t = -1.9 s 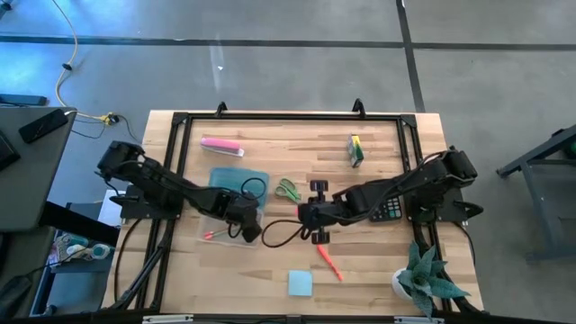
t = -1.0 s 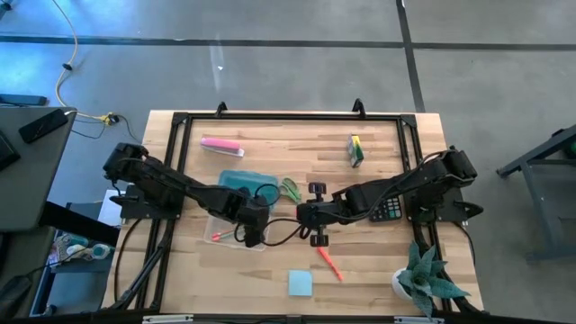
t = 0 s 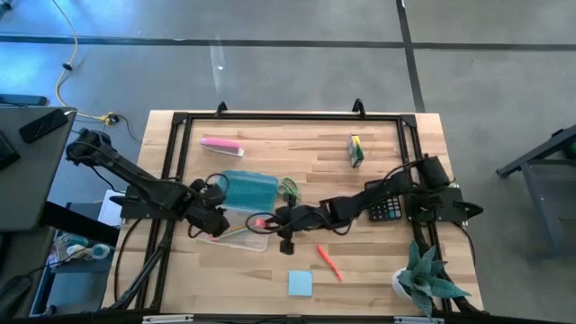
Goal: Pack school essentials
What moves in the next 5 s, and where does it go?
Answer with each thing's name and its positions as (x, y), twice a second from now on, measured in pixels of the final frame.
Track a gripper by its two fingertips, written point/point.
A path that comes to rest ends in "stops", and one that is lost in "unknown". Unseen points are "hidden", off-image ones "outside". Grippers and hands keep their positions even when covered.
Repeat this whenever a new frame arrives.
pink eraser: (263, 223) (260, 223) (258, 225) (258, 230) (258, 234) stops
robot's left gripper: (223, 204)/(226, 210) (203, 206)/(208, 211) (201, 210)/(206, 215) (203, 211)/(207, 216) (202, 210)/(206, 216) (209, 195)/(212, 201) (211, 170)/(215, 176) (218, 178)/(220, 185) stops
robot's right gripper: (264, 228)/(264, 224) (257, 228)/(258, 224) (259, 231)/(260, 223) (263, 222)/(265, 211) (279, 200)/(282, 189) (287, 188)/(292, 179) (293, 180)/(301, 175) (286, 166)/(294, 159) (290, 166)/(298, 159) (287, 185)/(296, 179) (285, 188)/(294, 182)

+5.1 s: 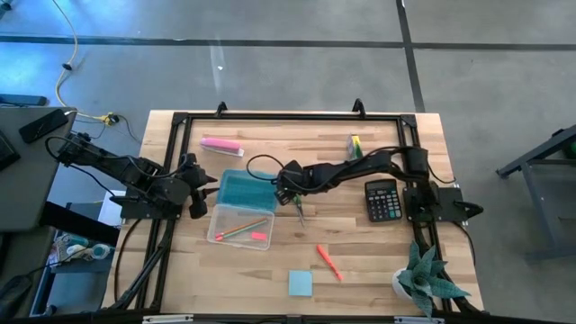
green-handled scissors: (294, 198) (297, 199) (302, 200) (307, 201) (309, 201) (307, 201) (293, 200) (271, 199) (255, 200) (249, 202) (250, 205)
robot's left gripper: (217, 181)/(219, 188) (217, 181)/(219, 188) (218, 181)/(219, 188) (217, 181)/(219, 188) (206, 185)/(209, 191) (200, 185)/(203, 191) (200, 186)/(203, 192) (204, 200)/(206, 205) (203, 202)/(204, 205) (204, 200)/(205, 201) (208, 204)/(208, 204)
robot's right gripper: (286, 188)/(294, 182) (289, 189)/(297, 183) (298, 191)/(303, 188) (300, 190)/(302, 188) (300, 190)/(302, 188) (298, 189)/(300, 187) (285, 187)/(287, 184) (259, 189)/(260, 186) (243, 186)/(245, 184) (241, 189)/(243, 186) (242, 194)/(243, 191)

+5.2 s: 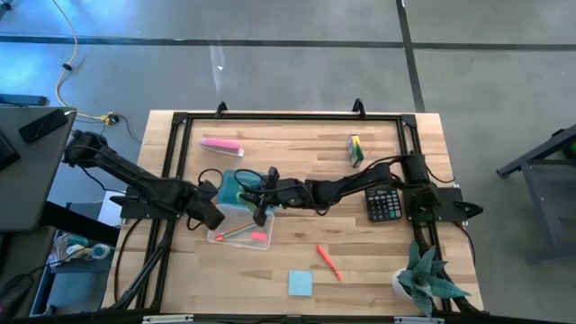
clear pencil case with teal lid: (244, 210) (257, 213) (267, 215) (275, 217) stops
pink eraser: (258, 236) (273, 239) (285, 240) (294, 240) stops
green-handled scissors: (250, 206) (255, 211) (263, 217) (269, 224) (270, 223) (271, 224) (275, 228) (276, 231) (274, 232) stops
pencils with pink eraser caps: (241, 229) (254, 233) (266, 236) (275, 238) stops
robot's left gripper: (212, 207)/(212, 207) (226, 215)/(226, 215) (234, 219)/(234, 219) (238, 215)/(238, 215) (240, 202)/(240, 202) (240, 199)/(240, 199) (239, 203)/(239, 203) (239, 204)/(239, 204) (240, 204)/(240, 204) (242, 192)/(242, 192) (252, 180)/(252, 180)
robot's right gripper: (241, 195)/(242, 192) (243, 203)/(245, 200) (249, 217)/(250, 213) (252, 223)/(252, 220) (252, 223)/(253, 219) (252, 219)/(253, 215) (261, 229)/(261, 225) (262, 232)/(262, 222) (274, 213)/(276, 202) (300, 194)/(304, 183) (332, 184)/(339, 175)

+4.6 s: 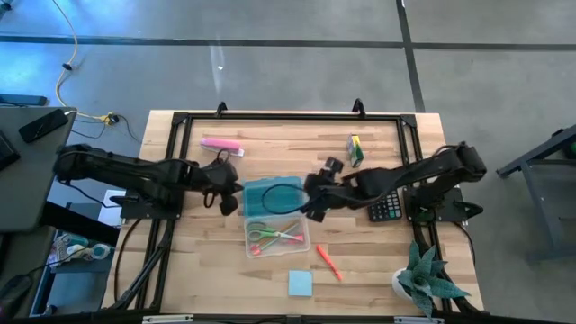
orange pen: (329, 262) (329, 262) (329, 262) (329, 262) (329, 262) hidden hidden hidden hidden (285, 228) (286, 233)
robot's left gripper: (243, 189)/(243, 189) (253, 179)/(253, 179) (255, 178)/(255, 179) (252, 177)/(254, 185) (252, 186)/(253, 194) (251, 191)/(253, 199) (251, 186)/(253, 194) (251, 187)/(253, 195) (250, 190)/(251, 199) stops
robot's right gripper: (306, 190)/(310, 179) (333, 192)/(340, 184) (315, 221)/(320, 212) (312, 244)/(318, 234) (318, 260)/(325, 252) (318, 261)/(326, 254) (323, 261)/(329, 256) (327, 261)/(328, 260) (303, 241)/(304, 240) (278, 223)/(279, 222) (278, 231)/(279, 228)

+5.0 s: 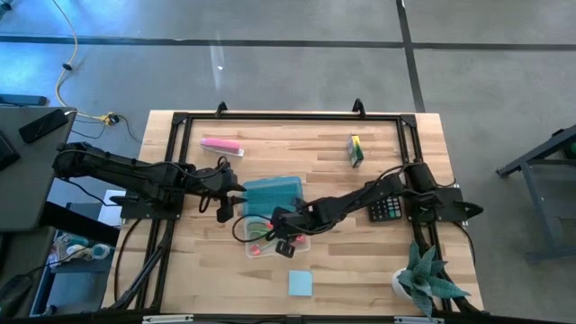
orange pen: (286, 233) (285, 238) (283, 243) (284, 247) stops
robot's left gripper: (246, 191)/(247, 200) (246, 191)/(247, 200) (246, 191)/(247, 200) (246, 191)/(247, 200) (246, 191)/(247, 200) (251, 191)/(252, 200) (257, 191)/(257, 200) (260, 203)/(257, 213) (260, 189)/(259, 200) (277, 206)/(276, 218) (290, 228)/(289, 239)
robot's right gripper: (278, 231)/(279, 228) (279, 230)/(280, 227) (277, 236)/(279, 229) (292, 204)/(295, 195) (320, 183)/(324, 174) (336, 178)/(339, 170) (358, 173)/(360, 165) (363, 177)/(365, 169) stops

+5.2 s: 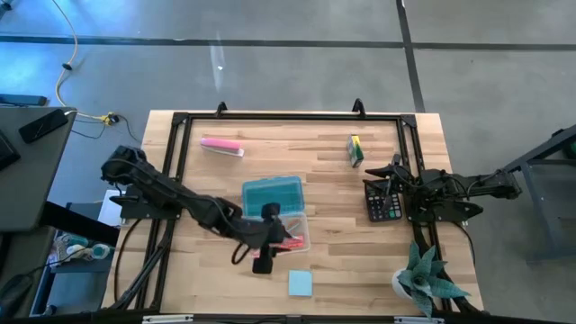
robot's left gripper: (292, 239)/(290, 250) (287, 259)/(286, 270) (275, 276)/(273, 288) (280, 265)/(278, 291) (293, 266)/(290, 294) (299, 264)/(296, 291) (303, 265)/(300, 293) (304, 269)/(301, 296) stops

